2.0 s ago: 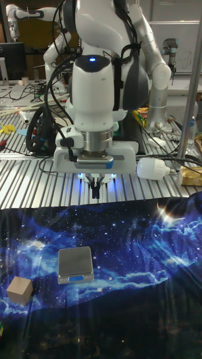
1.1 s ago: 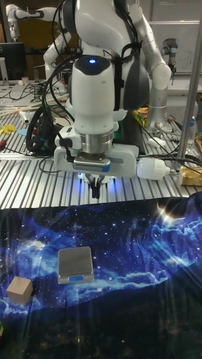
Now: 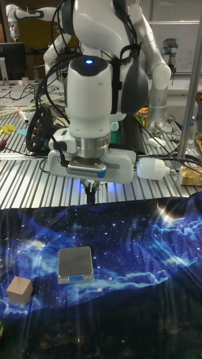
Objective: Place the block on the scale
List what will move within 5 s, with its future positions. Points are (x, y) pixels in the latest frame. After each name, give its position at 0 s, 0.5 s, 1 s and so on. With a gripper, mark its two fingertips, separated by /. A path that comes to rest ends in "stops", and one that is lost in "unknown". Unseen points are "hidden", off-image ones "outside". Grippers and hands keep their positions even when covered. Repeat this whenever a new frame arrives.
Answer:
robot gripper: (89, 203)/(93, 204) (87, 205)/(91, 205) (85, 206)/(89, 206) (83, 207)/(87, 207) (83, 207)/(87, 208) (84, 207)/(87, 208) (84, 208)/(87, 209) (78, 213)/(82, 214) (70, 220)/(74, 221) (63, 226)/(67, 227) (54, 232)/(57, 233)

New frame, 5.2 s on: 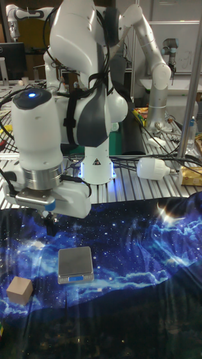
robot gripper: (50, 234)/(54, 235) (44, 238)/(48, 239) (40, 241)/(44, 242) (38, 244)/(41, 244) (38, 243)/(41, 244) (38, 243)/(41, 244) (38, 243)/(41, 244) (35, 248)/(38, 249) (32, 253)/(35, 254) (28, 258)/(32, 260) (25, 264)/(28, 265)

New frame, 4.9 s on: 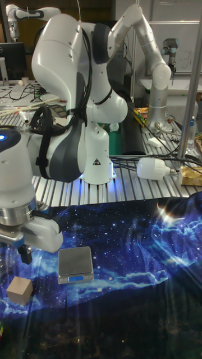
robot gripper: (25, 262)/(29, 264) (23, 269)/(27, 271) (21, 276)/(24, 277) (19, 279)/(23, 281) (17, 281)/(21, 283) (16, 283)/(19, 285) (15, 284)/(19, 286) (13, 284)/(21, 287) (7, 282)/(27, 288) (2, 281)/(32, 290) (1, 282)/(34, 291)

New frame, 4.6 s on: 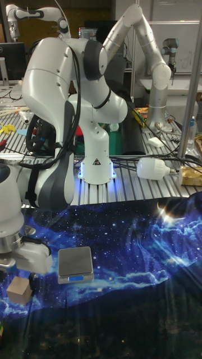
wooden block: (20, 291) (20, 291) (20, 291) (20, 291) (20, 291) (20, 291) (20, 291) (21, 291) (20, 284) (22, 278) (31, 270)
robot gripper: (1, 280)/(33, 290) (2, 282)/(34, 292) (2, 284)/(34, 293) (3, 286)/(35, 294) (4, 287)/(36, 295) (6, 288)/(34, 294) (8, 288)/(32, 294) (10, 289)/(30, 293) (10, 281)/(29, 286) (11, 275)/(31, 280) (21, 267)/(40, 272)

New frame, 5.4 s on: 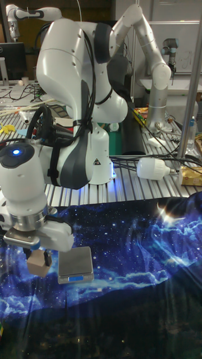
wooden block: (39, 263) (40, 265) (40, 265) (40, 266) (47, 261) (55, 256) (62, 253) (66, 253) (70, 253) (74, 254) (73, 255)
robot gripper: (29, 260)/(48, 265) (30, 261)/(49, 267) (30, 263)/(49, 268) (29, 265)/(50, 267) (37, 260)/(57, 262) (44, 255)/(65, 257) (51, 252)/(71, 254) (55, 252)/(75, 254) (60, 252)/(80, 254) (63, 253)/(83, 255) (63, 254)/(83, 256)

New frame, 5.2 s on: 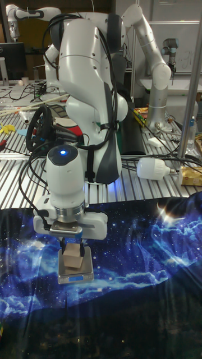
robot gripper: (63, 254)/(82, 256) (63, 254)/(82, 256) (63, 254)/(82, 256) (63, 254)/(82, 256) (63, 254)/(82, 256) (62, 254)/(83, 257) (61, 253)/(85, 257) (59, 253)/(87, 257) (58, 250)/(88, 255) (57, 243)/(88, 249) (56, 234)/(87, 240)

